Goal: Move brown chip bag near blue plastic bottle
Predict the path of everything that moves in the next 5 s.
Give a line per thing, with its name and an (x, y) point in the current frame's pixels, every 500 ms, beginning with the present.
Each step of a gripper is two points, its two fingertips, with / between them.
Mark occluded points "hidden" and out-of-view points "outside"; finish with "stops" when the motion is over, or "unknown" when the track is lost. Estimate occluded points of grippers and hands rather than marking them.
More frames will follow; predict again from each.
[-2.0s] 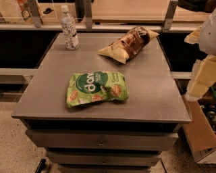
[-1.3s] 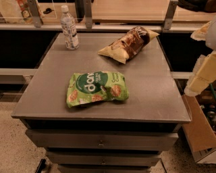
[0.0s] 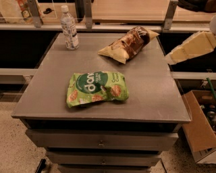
robot gripper with yellow fingers: (167, 61)/(215, 23) (161, 61)/(210, 25) (150, 60)/(197, 26) (137, 59)/(180, 27) (126, 60)/(165, 29) (117, 61)/(153, 31) (110, 62)/(144, 32) (108, 58)/(142, 31) (109, 55)/(141, 29) (110, 55)/(141, 29) (110, 56)/(140, 31)

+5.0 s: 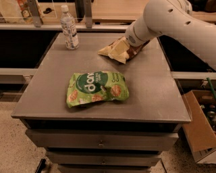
brown chip bag: (129, 45) (128, 45) (127, 44) (124, 42) (123, 41) (125, 39) (121, 36) (112, 32) (104, 28) (97, 27) (89, 28)
robot gripper with yellow fingers: (110, 56)/(140, 31) (110, 58)/(137, 35) (111, 58)/(133, 38) (113, 55)/(125, 41) (115, 51)/(120, 44) (118, 47)/(122, 41) (115, 42)/(119, 37) (108, 36)/(111, 32) (101, 30)/(103, 27) (94, 28)/(97, 25) (87, 30)/(89, 27)

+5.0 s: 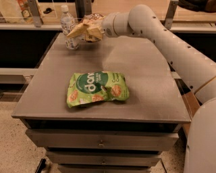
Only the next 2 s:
brown chip bag: (89, 28) (86, 32) (84, 35) (85, 37) (85, 38)
clear plastic bottle with blue label: (69, 29) (66, 29) stops
robot gripper with yellow fingers: (87, 30)/(89, 27) (84, 34)/(86, 30) (83, 37)/(85, 33) (81, 39)/(87, 31) (79, 41)/(91, 28)

